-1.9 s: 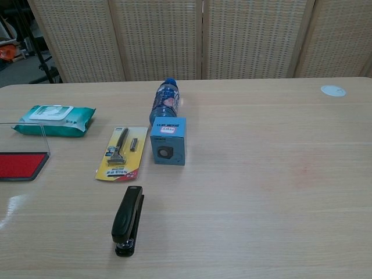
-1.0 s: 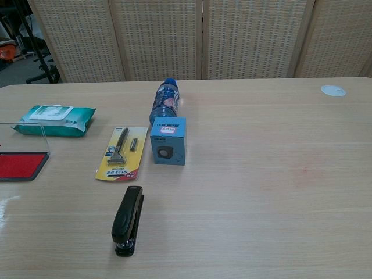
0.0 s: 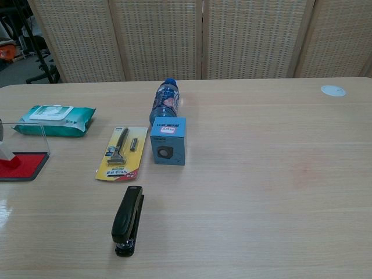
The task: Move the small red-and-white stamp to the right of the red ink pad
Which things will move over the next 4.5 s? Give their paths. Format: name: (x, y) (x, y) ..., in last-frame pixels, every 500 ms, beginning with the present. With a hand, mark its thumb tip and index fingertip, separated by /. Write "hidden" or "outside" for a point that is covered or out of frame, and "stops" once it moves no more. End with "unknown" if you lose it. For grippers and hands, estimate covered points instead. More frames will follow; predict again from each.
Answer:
small red-and-white stamp: (5, 156) (6, 158) (6, 158) (6, 158) (12, 146) (35, 146) (52, 157) (56, 159) (57, 160) (60, 156)
five-fingered robot hand: (0, 149)/(1, 140) (0, 152)/(2, 144) (0, 153)/(3, 145) (0, 153)/(2, 145) (4, 142)/(6, 133) (23, 141)/(31, 131) (42, 152)/(49, 143) (46, 160)/(51, 151) (46, 159)/(51, 149) (45, 155)/(56, 139)

